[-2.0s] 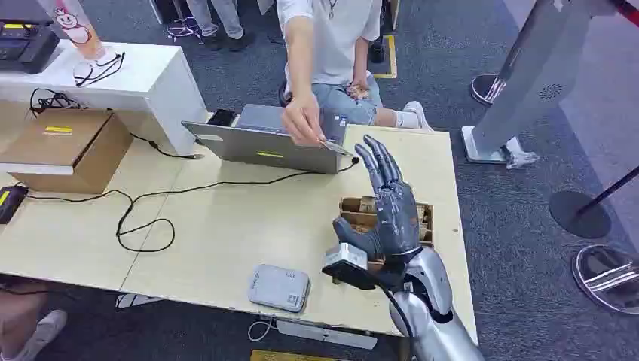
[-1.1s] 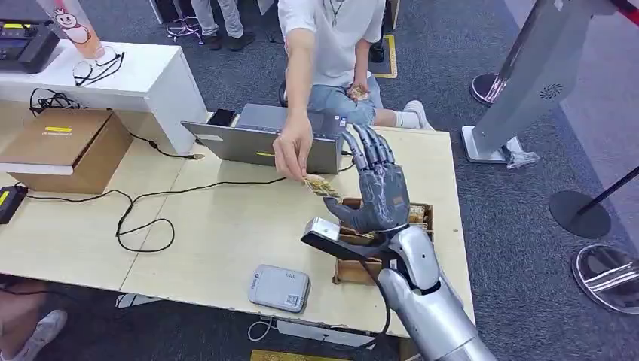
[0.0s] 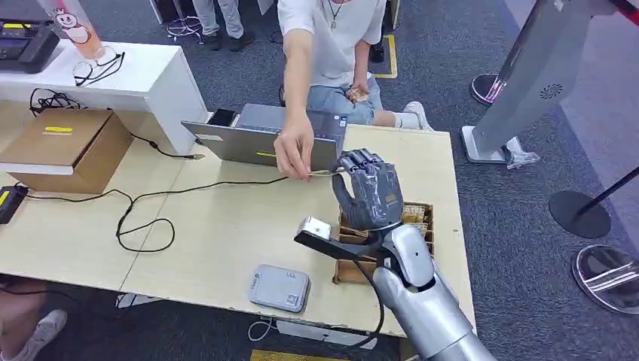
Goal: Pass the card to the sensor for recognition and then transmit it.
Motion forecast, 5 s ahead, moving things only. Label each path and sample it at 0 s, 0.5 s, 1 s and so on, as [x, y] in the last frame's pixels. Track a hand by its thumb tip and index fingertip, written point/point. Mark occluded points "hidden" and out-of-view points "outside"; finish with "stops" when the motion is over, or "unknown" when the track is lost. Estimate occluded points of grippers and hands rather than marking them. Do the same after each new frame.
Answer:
yellow hotel card: [323, 173] [325, 174] [323, 178] [316, 184] [309, 190] [294, 207] [278, 234] [265, 251] [249, 280] [241, 298] [246, 295]
robot hand: [336, 177]/[337, 168] [334, 176]/[336, 167] [330, 178]/[332, 168] [324, 183]/[325, 173] [319, 189]/[319, 178] [305, 206]/[305, 192] [291, 230]/[289, 215] [278, 246]/[274, 231] [259, 274]/[254, 258] [249, 290]/[244, 275] [254, 288]/[249, 273]
human hand on the left: [309, 170]/[306, 179] [317, 116]/[311, 131] [325, 86]/[319, 103] [332, 91]/[331, 105] [340, 96]/[343, 106] [348, 96]/[352, 107] [358, 86]/[364, 95] [364, 86]/[368, 94] [357, 93]/[361, 102] [347, 98]/[351, 108] [346, 98]/[350, 108]
human hand on the right: [349, 92]/[355, 101] [348, 92]/[354, 101] [346, 93]/[352, 103] [344, 95]/[348, 105] [343, 96]/[344, 107] [349, 94]/[351, 106] [353, 78]/[363, 94] [358, 82]/[366, 93] [354, 87]/[361, 99] [347, 92]/[352, 105] [344, 92]/[349, 107]

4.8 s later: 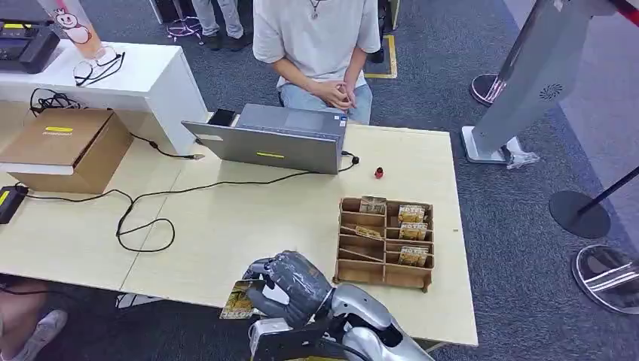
yellow hotel card: [242, 299] [254, 289] [263, 285] [265, 285] [268, 283] [269, 281] [274, 279] [280, 277] [283, 275] stops
robot hand: [250, 291]/[245, 276] [261, 283]/[257, 269] [268, 280]/[264, 265] [270, 279]/[266, 265] [273, 278]/[269, 264] [276, 278]/[272, 264] [280, 277]/[276, 263] [284, 276]/[281, 262] stops
human hand on the left: [345, 98]/[349, 108] [347, 99]/[351, 108] [355, 92]/[360, 101] [357, 92]/[361, 101] [355, 94]/[359, 103] [350, 97]/[355, 106] [350, 98]/[355, 107] [354, 92]/[359, 102] [358, 92]/[362, 101] [356, 92]/[361, 101] [350, 89]/[356, 99]
human hand on the right: [343, 91]/[348, 107] [345, 94]/[350, 107] [350, 83]/[359, 99] [352, 84]/[360, 99] [350, 87]/[358, 101] [347, 91]/[353, 104] [347, 92]/[354, 105] [347, 83]/[357, 100] stops

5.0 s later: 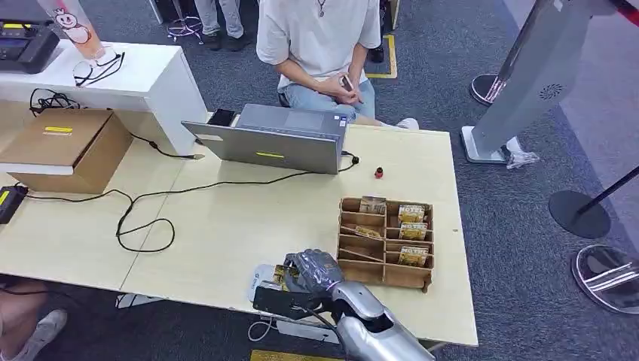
yellow hotel card: [286, 277] [286, 277] [286, 277] [287, 278] [287, 279] [288, 279] [288, 280] [285, 278] [275, 271] [267, 259] [268, 245]
robot hand: [288, 276]/[285, 263] [289, 276]/[285, 263] [289, 276]/[285, 263] [290, 277]/[286, 264] [290, 277]/[287, 265] [291, 277]/[288, 265] [291, 278]/[288, 265] [289, 276]/[286, 263] [280, 268]/[277, 255] [274, 254]/[272, 241] [278, 242]/[277, 227]

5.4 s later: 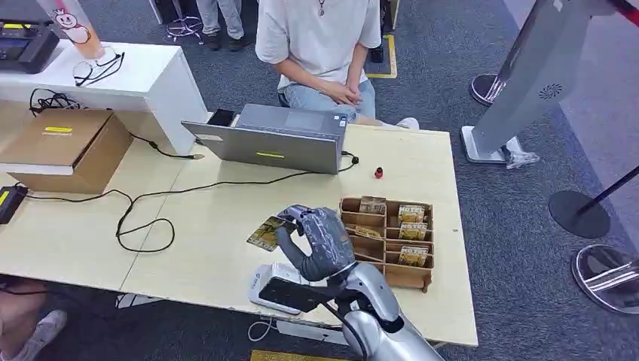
yellow hotel card: [269, 233] [282, 217] [289, 202] [288, 192] [289, 183] [295, 168] [316, 124] [338, 81] [356, 67] [365, 85] hidden
robot hand: [281, 231]/[281, 216] [294, 215]/[294, 201] [301, 201]/[302, 188] [301, 192]/[302, 178] [300, 183]/[302, 169] [303, 170]/[304, 156] [303, 178]/[307, 141] [303, 186]/[310, 126] [301, 194]/[315, 122] [304, 208]/[320, 141] [313, 231]/[321, 165]
human hand on the left: [354, 94]/[359, 102] [327, 73]/[331, 82] [305, 81]/[304, 94] [290, 135]/[279, 154] [280, 172]/[268, 190] [283, 174]/[279, 182] [306, 129]/[304, 137] [330, 84]/[328, 92] [349, 65]/[351, 74] [363, 70]/[368, 78] [376, 56]/[383, 62]
human hand on the right: [348, 87]/[356, 101] [346, 90]/[353, 101] [348, 91]/[354, 99] [356, 88]/[362, 96] [360, 86]/[367, 94] [357, 88]/[364, 97] [352, 90]/[360, 99] [347, 92]/[355, 102] [355, 88]/[362, 98] [372, 70]/[379, 79] [375, 53]/[386, 60]

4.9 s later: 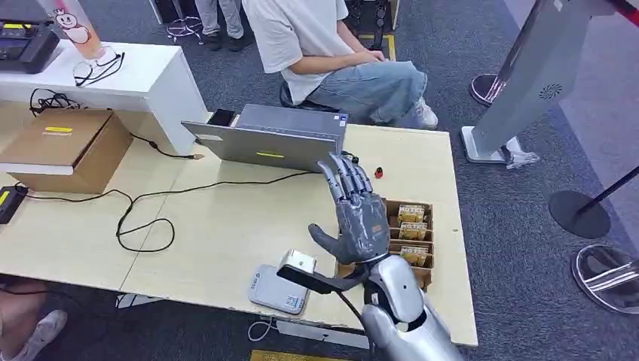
robot hand: [312, 228]/[321, 163] [318, 240]/[321, 177] [325, 252]/[322, 192] [334, 260]/[331, 201] [347, 264]/[349, 206] [367, 265]/[375, 206] [372, 263]/[379, 208] [367, 252]/[369, 223] [358, 246]/[359, 219] [353, 245]/[350, 220] [355, 246]/[354, 213]
human hand on the left: [375, 56]/[382, 62] [378, 56]/[384, 63] [380, 57]/[386, 63] [381, 54]/[388, 60] [382, 52]/[390, 57] [382, 55]/[390, 60] [376, 71]/[380, 81] [305, 97]/[301, 105] [295, 106]/[289, 112] outside outside
human hand on the right: [374, 53]/[384, 60] [380, 54]/[391, 60] [385, 55]/[398, 61] [383, 52]/[395, 58] [376, 50]/[388, 55] [375, 53]/[387, 58] [372, 67]/[379, 77] [362, 76]/[370, 83] [359, 79]/[366, 87] [356, 77]/[364, 83] [348, 74]/[354, 83]

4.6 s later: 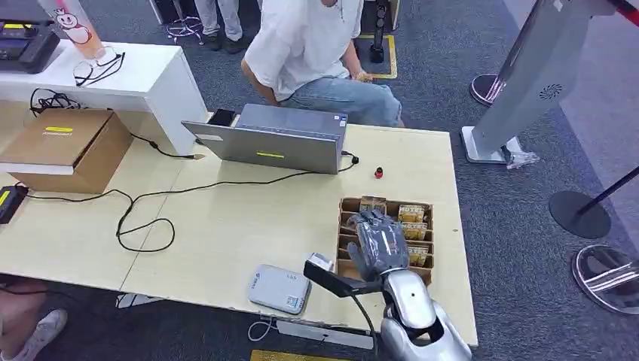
yellow hotel card: hidden hidden [333, 75] [337, 78] [342, 82] stops
robot hand: [351, 244]/[348, 220] [356, 246]/[355, 211] [361, 248]/[362, 202] [368, 247]/[372, 209] [375, 246]/[381, 217] [375, 246]/[381, 217] [371, 242]/[376, 213] [367, 245]/[371, 217] [362, 247]/[366, 220] stops
human hand on the right: [355, 77]/[363, 83] [346, 73]/[352, 83] [336, 69]/[340, 83] [338, 72]/[340, 86] [342, 77]/[344, 89] stops

